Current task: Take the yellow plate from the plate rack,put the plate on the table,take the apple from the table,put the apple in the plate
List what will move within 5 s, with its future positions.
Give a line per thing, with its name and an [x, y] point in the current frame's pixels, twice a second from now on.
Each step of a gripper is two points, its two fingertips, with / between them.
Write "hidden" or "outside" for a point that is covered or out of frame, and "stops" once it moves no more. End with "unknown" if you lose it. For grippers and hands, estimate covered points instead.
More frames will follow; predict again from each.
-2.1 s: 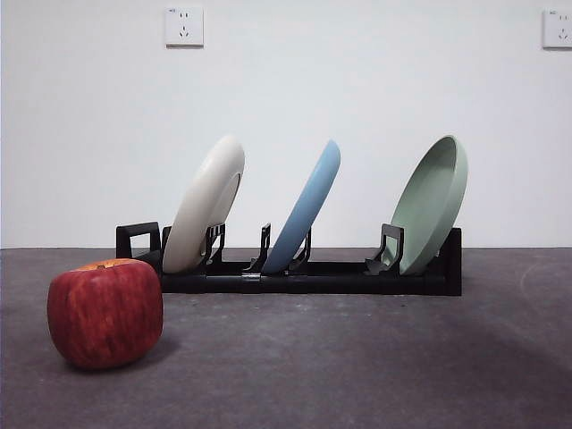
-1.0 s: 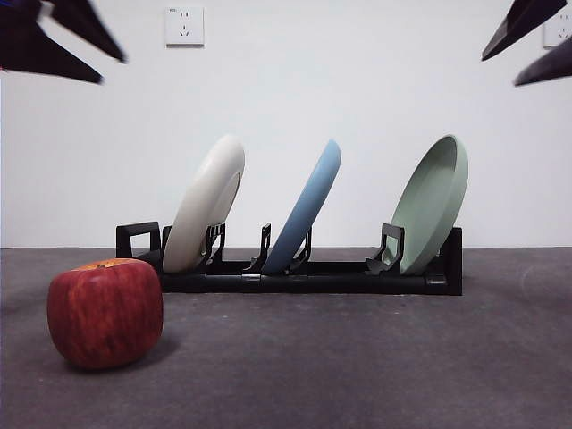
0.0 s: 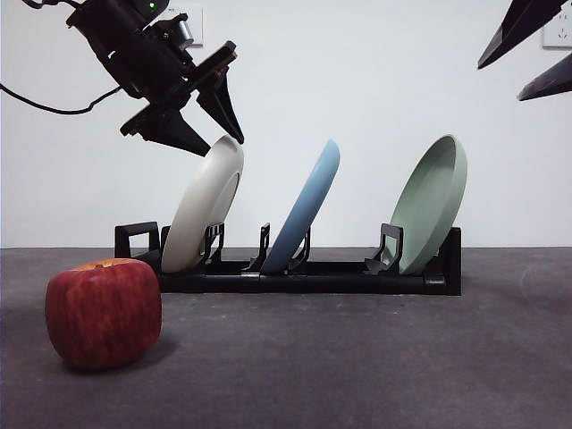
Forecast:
pale cream plate: [204, 205] [205, 204] [183, 110] [203, 20] [318, 156] [353, 312] [356, 336] stops
red apple: [105, 314] [105, 314] [105, 314] [105, 314] [105, 314] [105, 314] [105, 314] [105, 314] [105, 314] [110, 313] [117, 303]
left gripper: [242, 142]/[213, 155] [239, 144]/[229, 147] [228, 57]/[222, 57] outside [403, 119]/[393, 114] [451, 319]/[429, 307] [442, 237]/[394, 226] [402, 39]/[346, 46] outside outside outside
right gripper: [478, 67]/[518, 98] [478, 67]/[518, 98] [479, 70]/[520, 101] [476, 40]/[517, 71] outside outside outside outside outside [168, 129]/[207, 122] [65, 308]/[164, 282]

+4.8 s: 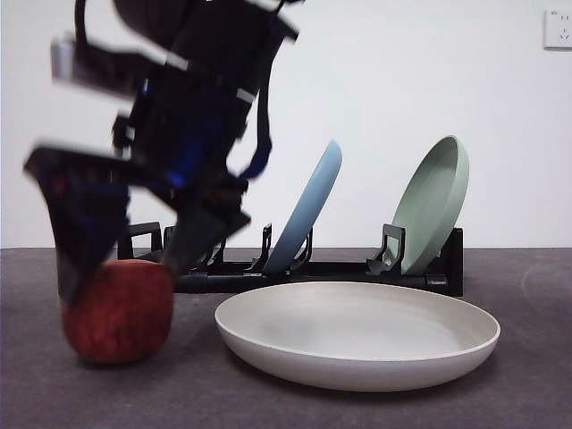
red apple: [117, 311] [117, 290] [263, 59] [418, 0] [389, 200] [369, 287] [370, 298] [365, 299] stops
left gripper: outside outside outside outside outside outside outside outside outside [79, 51]/[73, 57] [58, 61]/[53, 68]
right gripper: [66, 302]/[166, 277] [63, 319]/[160, 290] outside outside [333, 290]/[409, 275] [330, 319]/[405, 301] [318, 331]/[410, 315] [305, 254]/[397, 250] [358, 98]/[398, 103] [516, 42]/[524, 48] [568, 61]/[570, 66]

